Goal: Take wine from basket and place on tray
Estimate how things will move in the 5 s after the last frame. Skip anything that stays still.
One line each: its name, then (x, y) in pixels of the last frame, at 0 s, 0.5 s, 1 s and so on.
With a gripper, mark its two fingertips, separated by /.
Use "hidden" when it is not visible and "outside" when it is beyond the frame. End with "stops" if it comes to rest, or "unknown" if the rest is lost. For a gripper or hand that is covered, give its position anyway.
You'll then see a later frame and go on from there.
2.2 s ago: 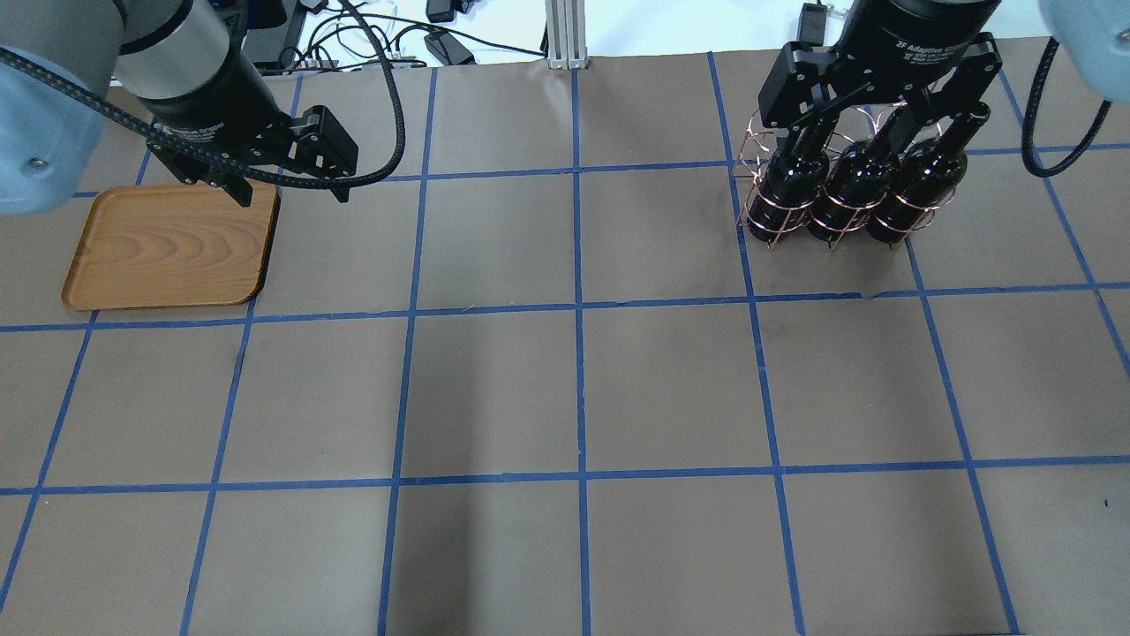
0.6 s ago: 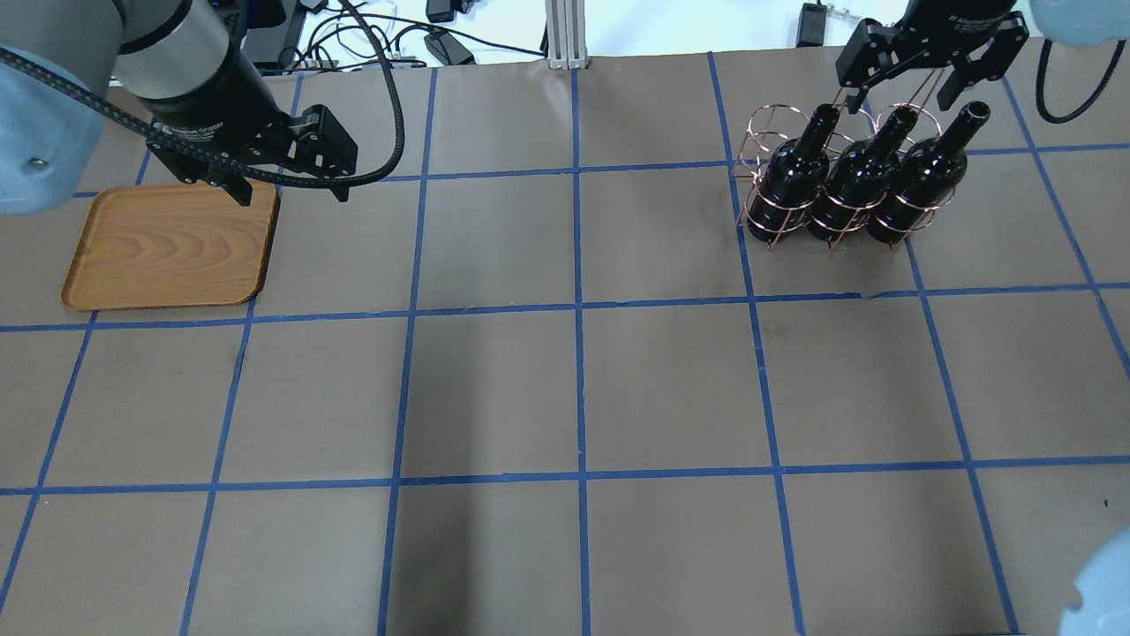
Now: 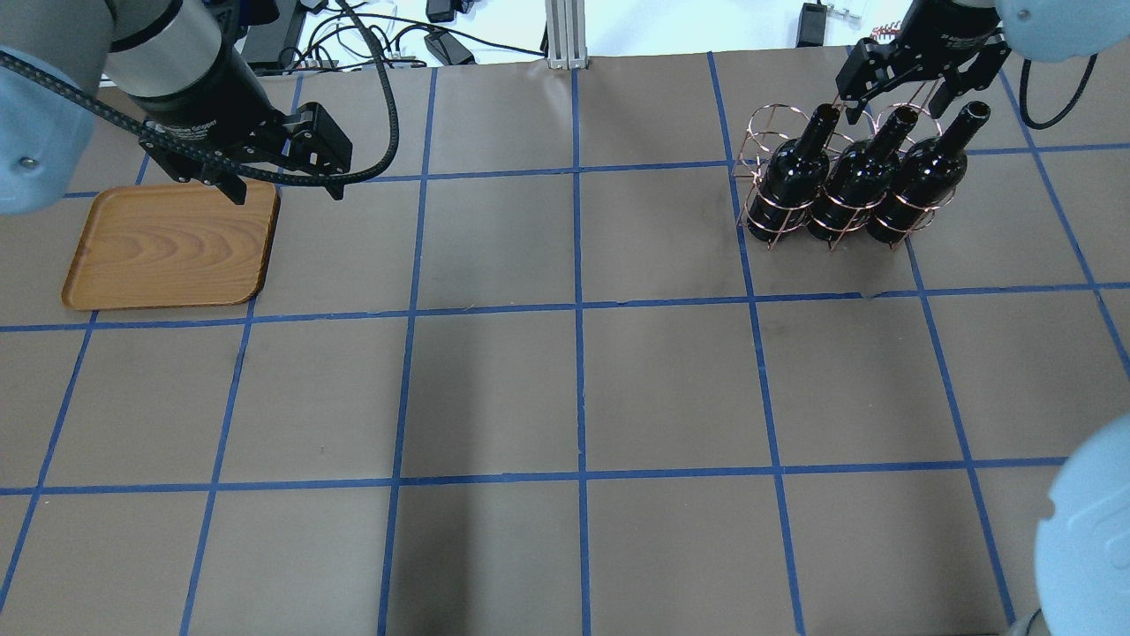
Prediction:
dark wine bottle: (860, 180) (860, 180) (860, 180) (860, 180) (877, 157) (897, 144) (888, 188) (815, 260) (699, 321) (592, 371) (535, 405)
robot's right gripper: (859, 111)/(938, 106) (855, 123)/(928, 118) (872, 127)/(913, 124) (880, 129)/(907, 127) (899, 96)/(928, 94) (932, 72)/(965, 69) (935, 112)/(971, 112) (832, 203)/(867, 205) (691, 263)/(724, 268) (579, 320)/(609, 325) (517, 362)/(546, 367)

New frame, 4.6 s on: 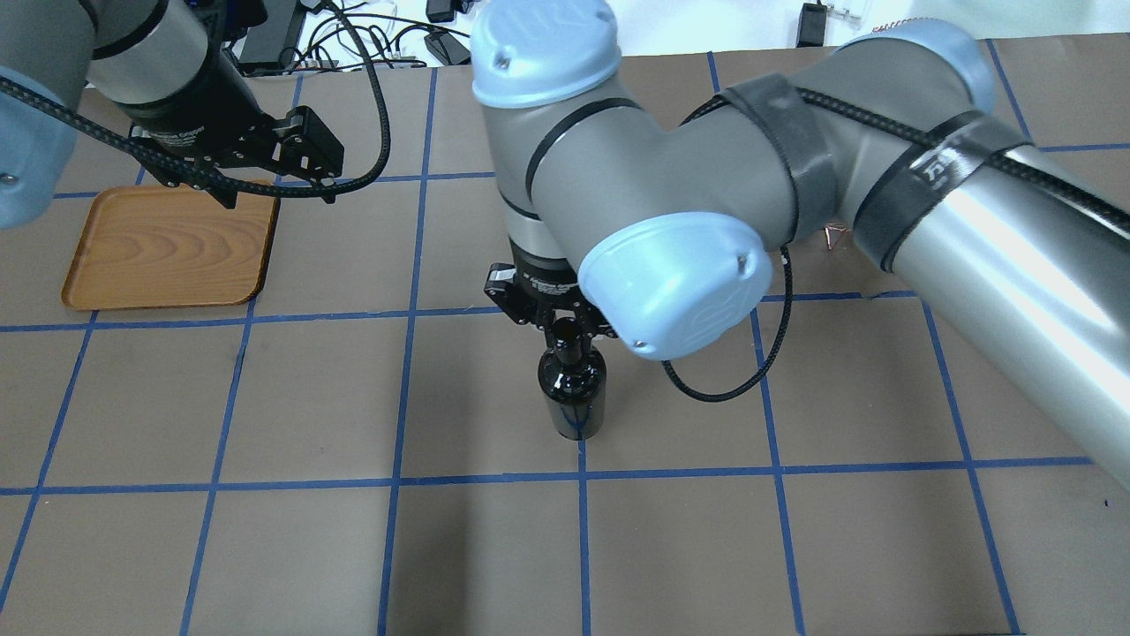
dark wine bottle: (572, 385) (527, 408) (501, 417) (488, 425) (477, 422) stops
robot's left gripper: (234, 197)/(327, 192) (224, 197)/(317, 196) (219, 199)/(311, 200) (214, 202)/(307, 202) (203, 199)/(295, 202) (192, 199)/(284, 205) (182, 205)/(275, 213) (170, 212)/(264, 221) (169, 214)/(264, 222) (253, 234)/(349, 235) (361, 312)/(455, 317)
robot's right gripper: (559, 333)/(589, 339) (511, 362)/(540, 367) (484, 373)/(513, 379) (472, 379)/(501, 386) (461, 376)/(489, 384) (460, 378)/(488, 385) (445, 373)/(505, 388) (434, 351)/(518, 371) (534, 266)/(625, 281) (706, 215)/(807, 219) (770, 207)/(875, 210)

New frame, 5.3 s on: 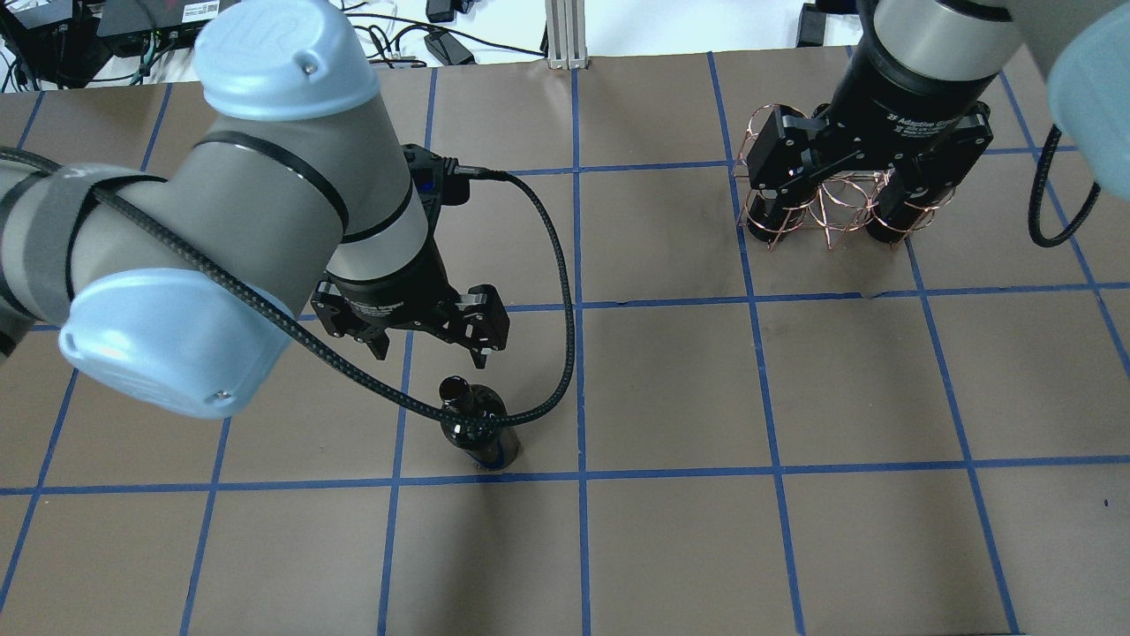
dark wine bottle: (477, 422) (477, 422) (477, 422) (477, 422) (476, 423) (465, 412) (417, 350) (305, 252) (223, 227) (141, 202) (121, 201)
robot's left gripper: (387, 348)/(477, 355) (403, 371)/(485, 378) (422, 379)/(493, 384) (426, 383)/(490, 387) (435, 396)/(480, 399) (437, 402)/(467, 404) (382, 318)/(414, 321) (241, 209)/(272, 211) (102, 149)/(131, 152) (35, 143)/(62, 147) (22, 157)/(47, 161)
robot's right gripper: (772, 208)/(877, 209) (785, 201)/(892, 198) (787, 186)/(894, 183) stops

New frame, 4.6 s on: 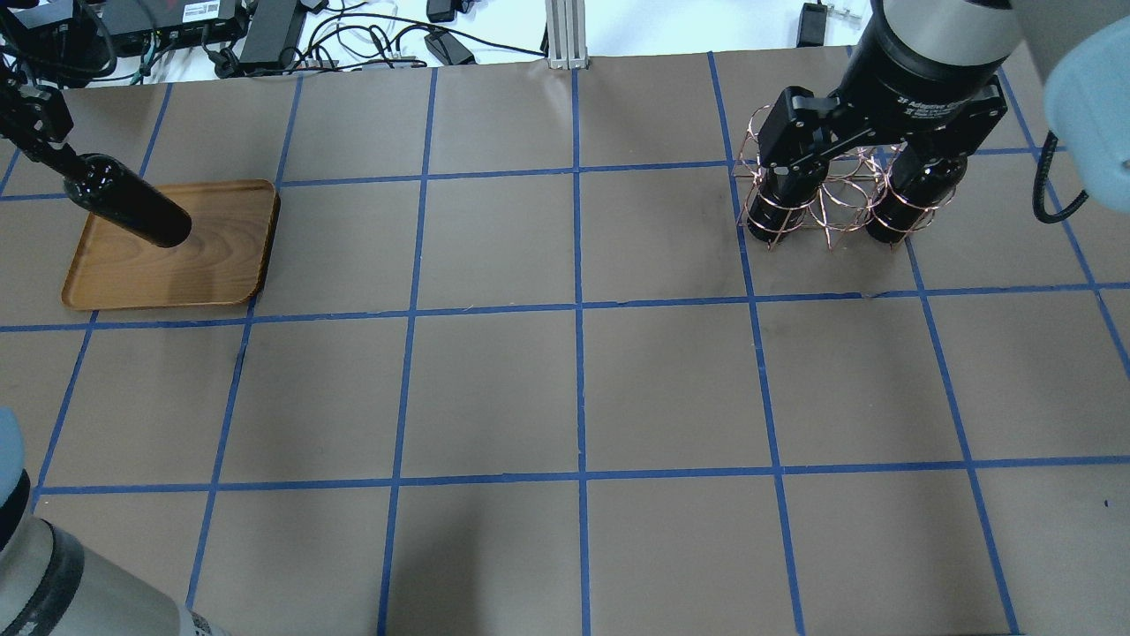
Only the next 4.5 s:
robot's left gripper: (28, 147)/(54, 151) (25, 158)/(50, 160) (34, 159)/(58, 162) (33, 157)/(62, 160) outside/(60, 149) outside/(82, 132) (110, 117)/(205, 114) (210, 142)/(304, 138) (228, 166)/(324, 165) (213, 185)/(311, 184)

